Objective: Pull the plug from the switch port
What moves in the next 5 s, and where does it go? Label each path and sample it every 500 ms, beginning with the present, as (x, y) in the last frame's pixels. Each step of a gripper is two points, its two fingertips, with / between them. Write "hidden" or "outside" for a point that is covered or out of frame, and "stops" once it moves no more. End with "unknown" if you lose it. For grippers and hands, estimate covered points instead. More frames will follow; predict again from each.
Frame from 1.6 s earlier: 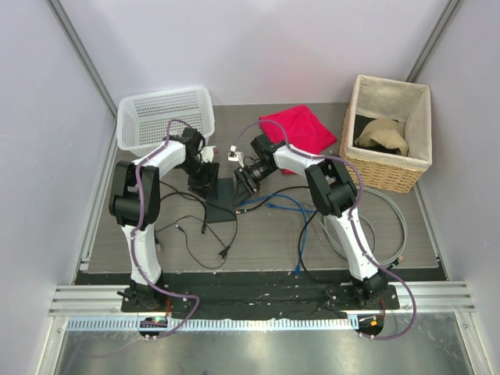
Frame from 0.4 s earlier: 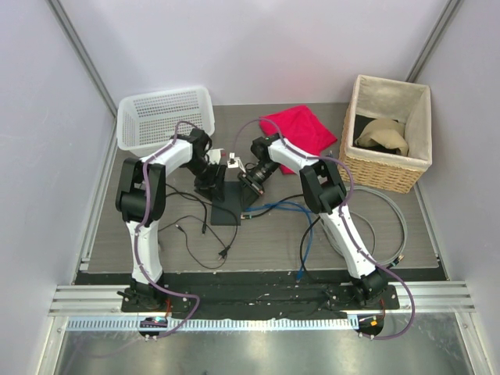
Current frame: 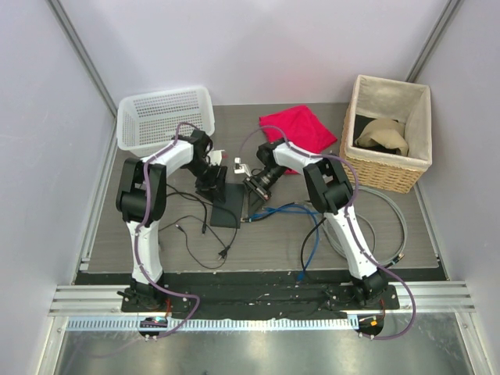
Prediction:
black network switch: (227, 205) (227, 205) (227, 205) (227, 205) (229, 205) (230, 205) (230, 205) (230, 205) (225, 196) (220, 191) (220, 191)
blue ethernet cable: (297, 229) (303, 216) (316, 211) (343, 209) (343, 221) (332, 231) stops
robot's left gripper: (214, 201)/(224, 201) (214, 201)/(224, 201) (214, 201)/(224, 201) (214, 201)/(225, 201) (218, 201)/(228, 201) (218, 201)/(228, 201) (217, 188)/(229, 189) (214, 200)/(226, 200) (212, 192)/(222, 190) (203, 186)/(214, 184) (204, 190)/(215, 188)
robot's right gripper: (249, 216)/(250, 215) (251, 195)/(251, 194) (295, 150)/(295, 150) (368, 145)/(370, 144) (378, 185)/(384, 185) (347, 141)/(363, 138) (262, 174)/(267, 168) (250, 198)/(254, 195) (234, 200)/(239, 199) (232, 195)/(236, 192) (236, 202)/(240, 200)

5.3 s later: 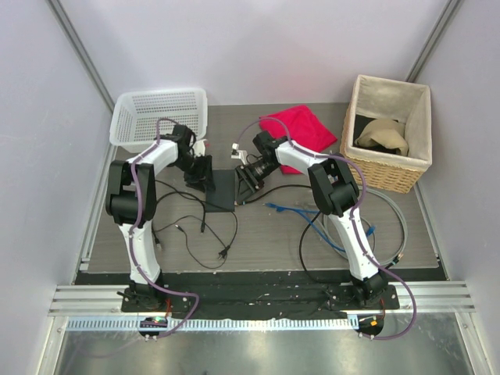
blue ethernet cable: (331, 231) (331, 231) (331, 231) (331, 231) (331, 231) (331, 231) (332, 233) (332, 235) (333, 236) (333, 243) (332, 249)
black ethernet cable: (296, 220) (296, 220) (296, 220) (296, 220) (296, 220) (296, 220) (299, 222) (304, 223) (310, 223) (338, 228) (361, 236)
robot's right gripper: (237, 203)/(241, 201) (239, 204)/(242, 203) (238, 204)/(242, 203) (237, 205)/(241, 203) (237, 205)/(239, 204) (238, 205)/(239, 204) (242, 207)/(243, 207) (252, 216)/(252, 216) (257, 211)/(258, 210) (299, 187)/(300, 186) (335, 196)/(337, 195)

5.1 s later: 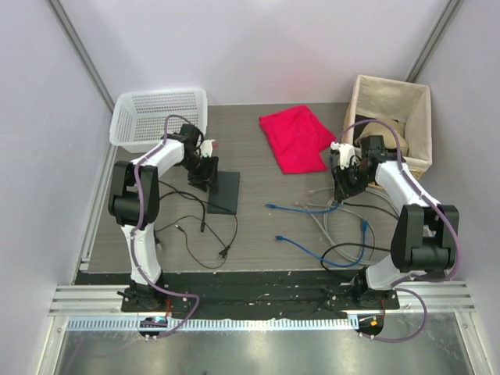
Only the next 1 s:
black ethernet cable: (363, 237) (353, 220) (353, 220)
robot's left gripper: (206, 190)/(217, 190) (207, 187)/(220, 189) (197, 155)/(220, 163)
robot's right gripper: (335, 197)/(341, 195) (297, 158)/(316, 146) (287, 141)/(311, 134)

